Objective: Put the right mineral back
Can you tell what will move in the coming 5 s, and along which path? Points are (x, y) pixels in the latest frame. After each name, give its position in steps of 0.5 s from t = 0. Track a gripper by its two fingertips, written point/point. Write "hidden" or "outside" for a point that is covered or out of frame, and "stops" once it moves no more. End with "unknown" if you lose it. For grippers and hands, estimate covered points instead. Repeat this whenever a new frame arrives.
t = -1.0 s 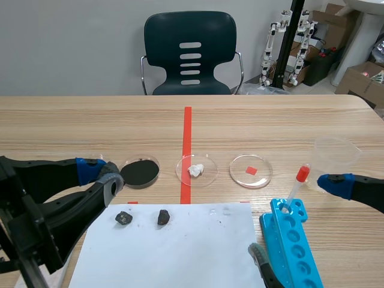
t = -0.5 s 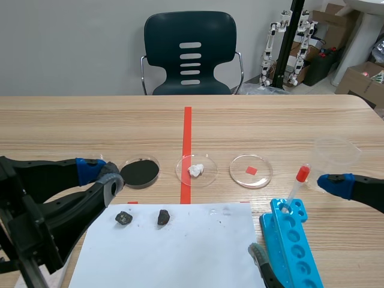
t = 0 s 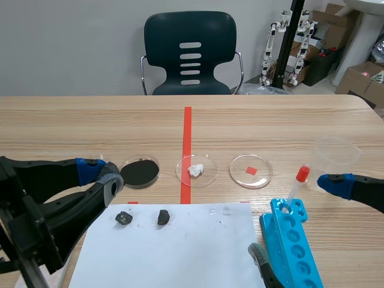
dark mineral rock: (109, 170) (135, 178) (161, 187) (176, 192) hidden hidden hidden (209, 220) stops
left gripper: (105, 164)/(118, 178) (131, 174)/(144, 185) (156, 183)/(169, 192) (178, 193)/(191, 200) (194, 206)/(208, 211) (201, 214)/(214, 219) (201, 216)/(214, 220) (194, 213)/(219, 221) (188, 209)/(224, 219) (181, 204)/(230, 217) (175, 199)/(235, 214)

